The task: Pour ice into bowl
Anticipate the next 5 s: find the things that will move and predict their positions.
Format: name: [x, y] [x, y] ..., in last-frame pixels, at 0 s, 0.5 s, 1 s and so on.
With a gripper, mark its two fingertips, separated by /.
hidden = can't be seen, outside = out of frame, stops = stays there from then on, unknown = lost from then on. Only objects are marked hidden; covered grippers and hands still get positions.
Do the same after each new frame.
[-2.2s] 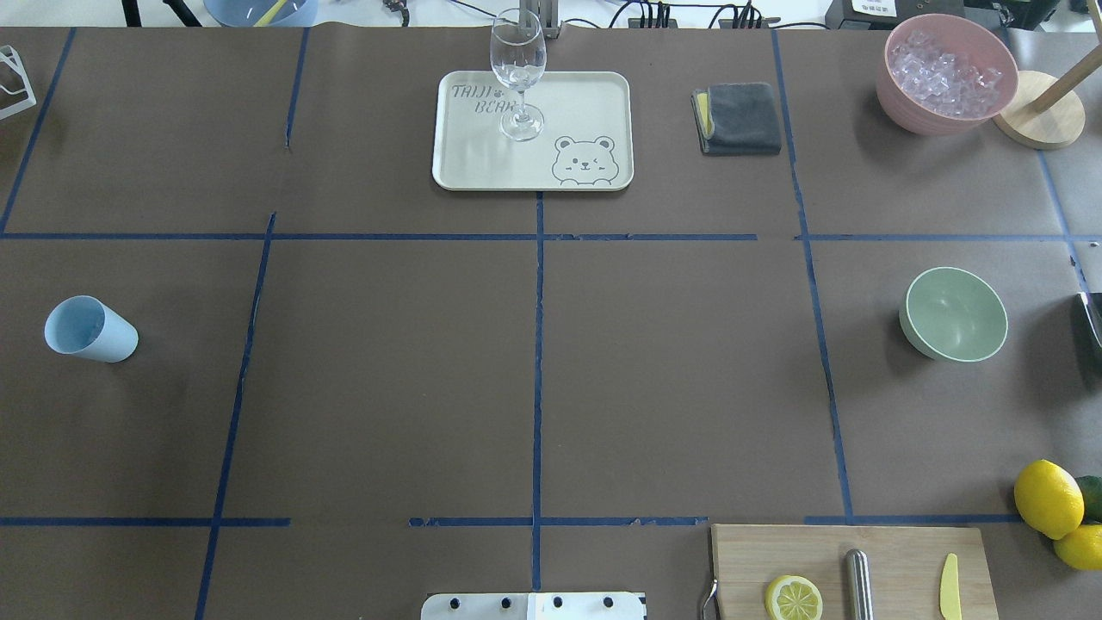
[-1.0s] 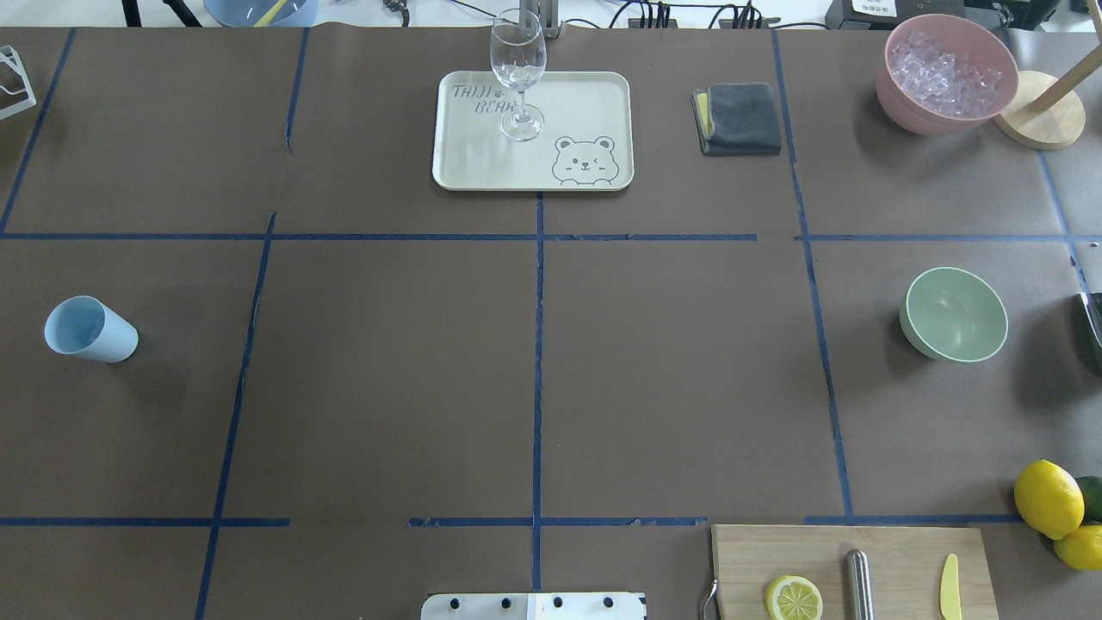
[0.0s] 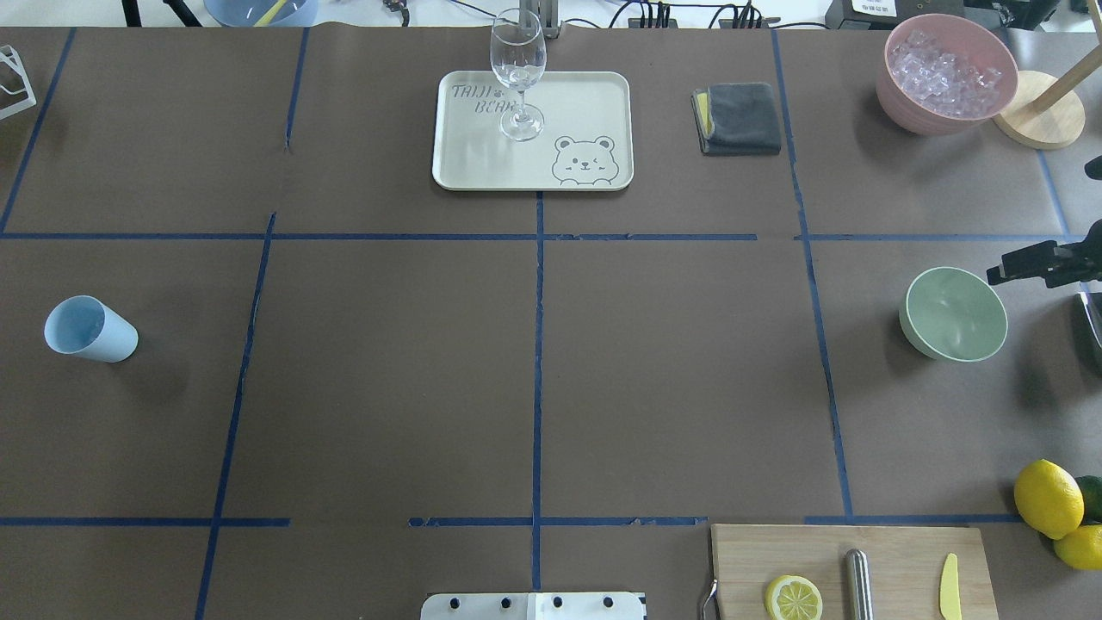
green bowl: [954, 315] [954, 315] [954, 315] [948, 315] [867, 284] [727, 224] [649, 223] [634, 234] [629, 236] [613, 246] [597, 256]
light blue cup: [91, 329] [91, 329] [91, 329] [91, 329] [91, 329] [91, 329] [91, 329] [90, 327] [92, 322] [95, 310] [98, 298]
robot's left gripper: outside outside outside outside/[40, 233] outside/[44, 294] [23, 354]/[90, 354] [43, 359]/[109, 357] [48, 333]/[115, 330] [75, 330]/[139, 327] [79, 326]/[142, 322] [89, 315]/[137, 312]
robot's right gripper: [987, 280]/[1041, 283] [957, 314]/[1013, 316] [966, 325]/[1004, 326] [971, 324]/[974, 324] [906, 267]/[908, 268] [763, 235]/[766, 236] [687, 253]/[690, 254] [676, 262]/[679, 263] [674, 262]/[677, 263] [673, 262]/[676, 263] [661, 270]/[664, 272]

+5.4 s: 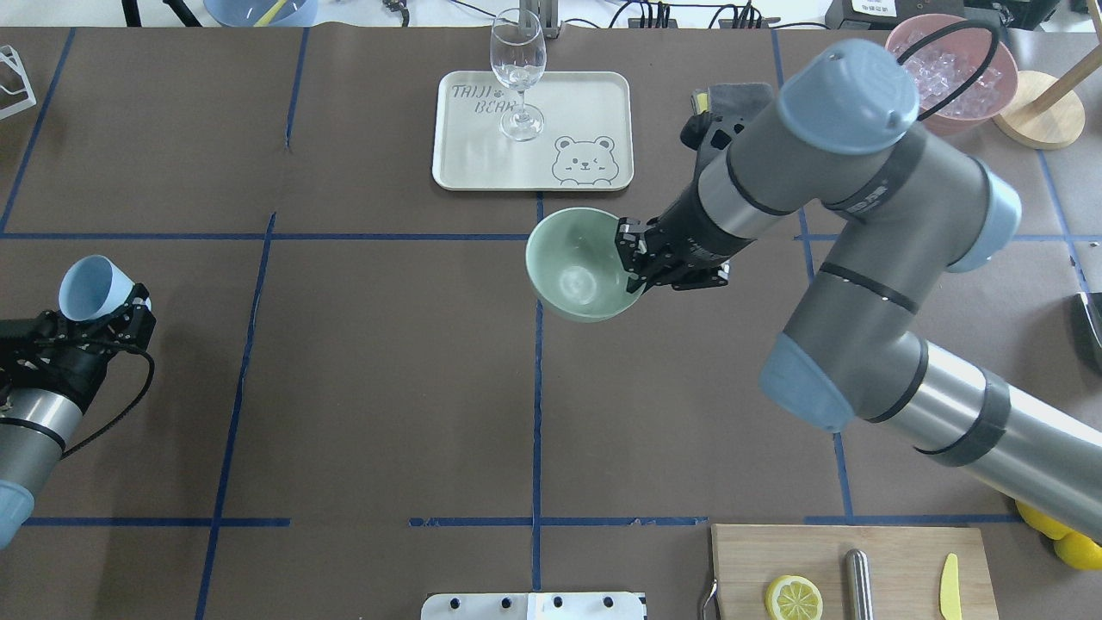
green bowl: [585, 263] [476, 302] [415, 333] [408, 341] stops
light blue cup: [100, 289] [84, 253] [74, 232] [80, 227] [121, 240] [201, 266] [241, 303] [287, 307] [306, 307] [298, 306] [294, 301]
small heap of ice cubes: hidden hidden hidden hidden hidden [202, 274] [242, 307] [286, 308] [304, 310] hidden hidden
robot's left gripper: [94, 274]/[142, 274] [81, 247]/[131, 248] [68, 228]/[121, 233] [70, 221]/[125, 230] [110, 232]/[165, 245] [186, 254]/[240, 271] [219, 287]/[272, 307] [278, 283]/[328, 305] [281, 279]/[320, 305] [286, 273]/[306, 301] [292, 269]/[298, 297]
robot's right gripper: [601, 294]/[604, 295] [497, 317]/[500, 318] [459, 345]/[463, 345] [422, 336]/[464, 344] [455, 281]/[523, 300] [577, 256]/[643, 274] [635, 265]/[699, 279] [647, 271]/[711, 285] stops

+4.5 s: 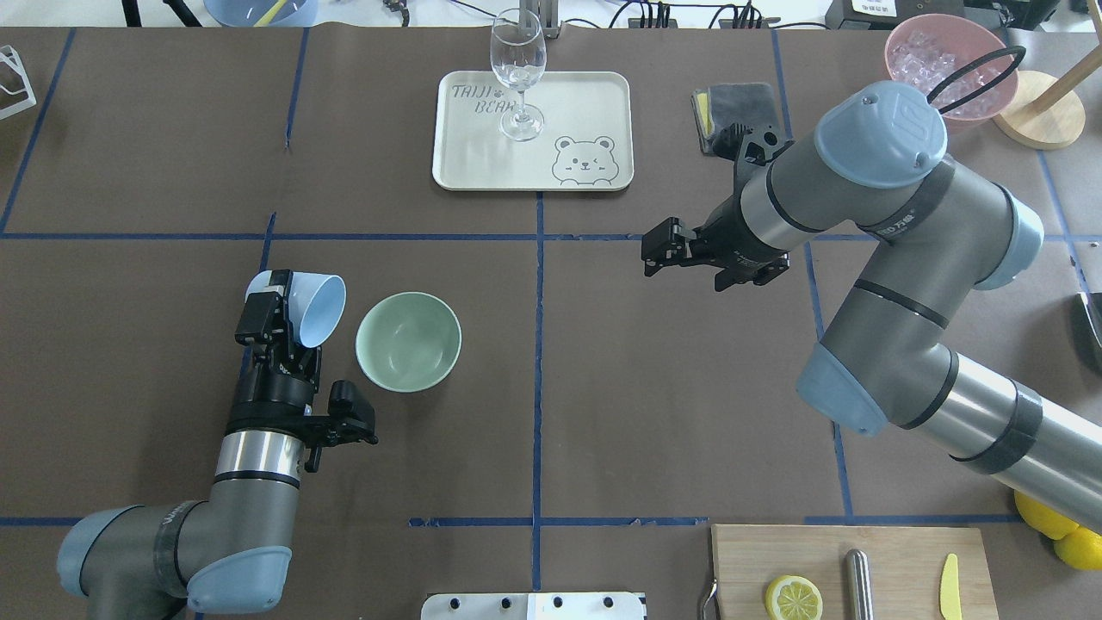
light blue cup: [298, 307] [294, 301] [289, 296] [292, 292] [295, 287] [294, 279] [273, 265] [226, 232] [166, 184] [121, 163] [106, 163]
robot's left gripper: [286, 273]/[306, 301] [292, 269]/[298, 297] [293, 262]/[291, 288] [300, 257]/[293, 282] [301, 255]/[294, 280] [296, 244]/[293, 272] [289, 241]/[289, 274] [225, 196]/[229, 239] [139, 140]/[155, 192] [90, 131]/[125, 184] [78, 151]/[129, 192]
robot's right gripper: [648, 271]/[712, 284] [648, 271]/[712, 285] [647, 271]/[712, 285] [647, 270]/[711, 285] [646, 270]/[710, 285] [621, 273]/[686, 289] [542, 268]/[608, 287] [484, 277]/[551, 295] [428, 309]/[496, 323] [412, 332]/[478, 343] [414, 343]/[477, 352]

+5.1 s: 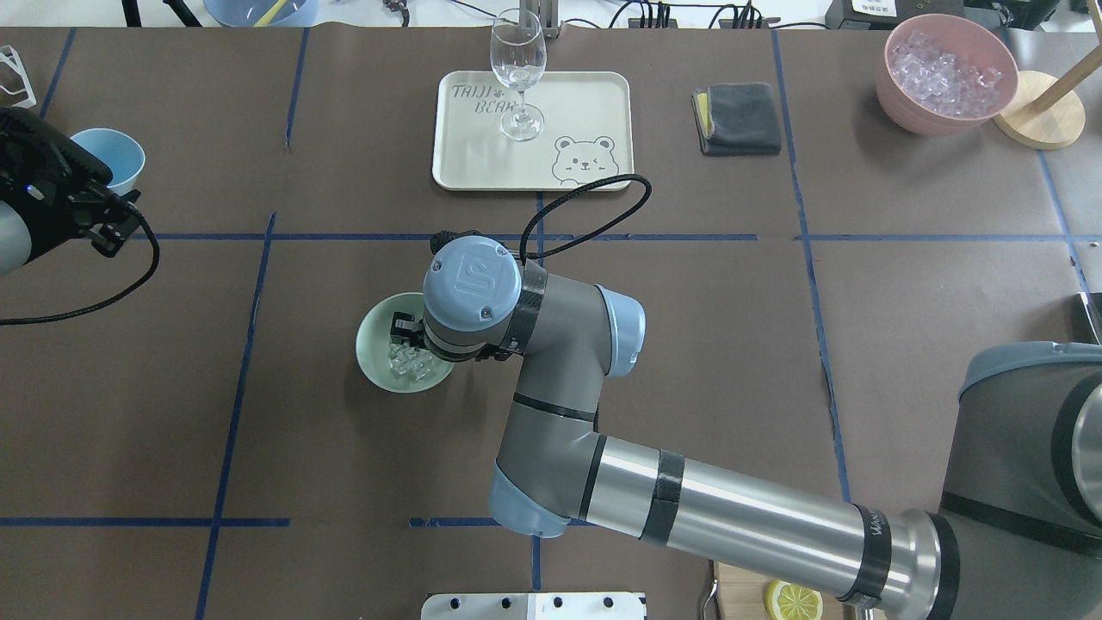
green bowl: [408, 341] [405, 336] [402, 330] [406, 319] [482, 263] [579, 244] [654, 234] [697, 243] [730, 255] [761, 265] [854, 302]
light blue cup: [105, 164] [102, 172] [99, 180] [90, 192] [47, 240] [64, 286] [71, 307] [83, 312] [87, 320] [91, 329] [91, 329]
small heap of ice cubes: [413, 350] [410, 345] [406, 341] [409, 331] [479, 279] [570, 263] [643, 254] [683, 264] [716, 275] [748, 284] [836, 319]
robot's left gripper: [80, 156]/[132, 195] [84, 172]/[137, 205] [93, 179]/[147, 204] [60, 207]/[112, 222] [45, 243]/[95, 248] [63, 292]/[111, 292] [65, 306]/[113, 305] [77, 311]/[124, 311] [66, 316]/[133, 316] [51, 304]/[122, 306] [32, 271]/[109, 280]
robot's right gripper: [416, 344]/[477, 354] [430, 357]/[468, 363] [449, 351]/[452, 351] [454, 313]/[458, 313] [532, 278]/[536, 279] [633, 254]/[636, 255] [695, 243]/[698, 243] [742, 255]/[746, 255] [781, 267]/[784, 266] [807, 275]/[810, 275] [887, 309]/[891, 309]

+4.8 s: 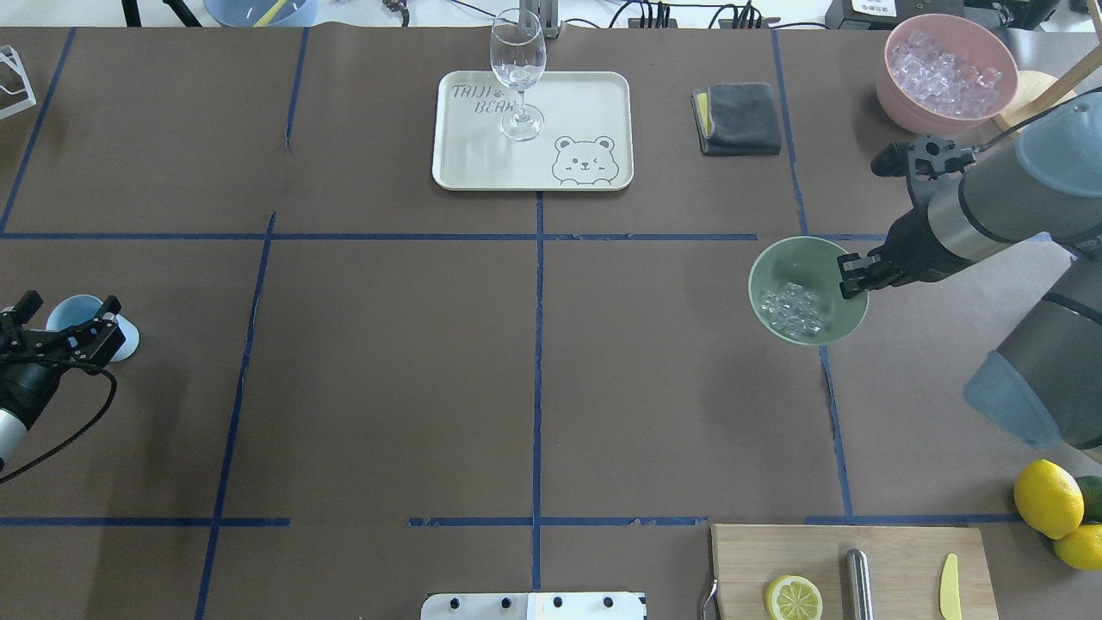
green bowl: [808, 291] [916, 316] [973, 329] [967, 323] stops
small heap of ice cubes: [792, 310] [895, 332] [951, 345] [945, 337] stops
robot's left gripper: [41, 292]/[115, 299] [11, 232]/[91, 250] [1, 208]/[78, 235] [2, 207]/[76, 234] outside/[57, 237] outside/[5, 229] outside outside outside outside outside
robot's right gripper: [847, 295]/[850, 294] [956, 317]/[959, 316] [1017, 332]/[1020, 332] [998, 318]/[1002, 318] [985, 300]/[1033, 294] [1042, 279]/[1100, 268] outside outside outside outside outside

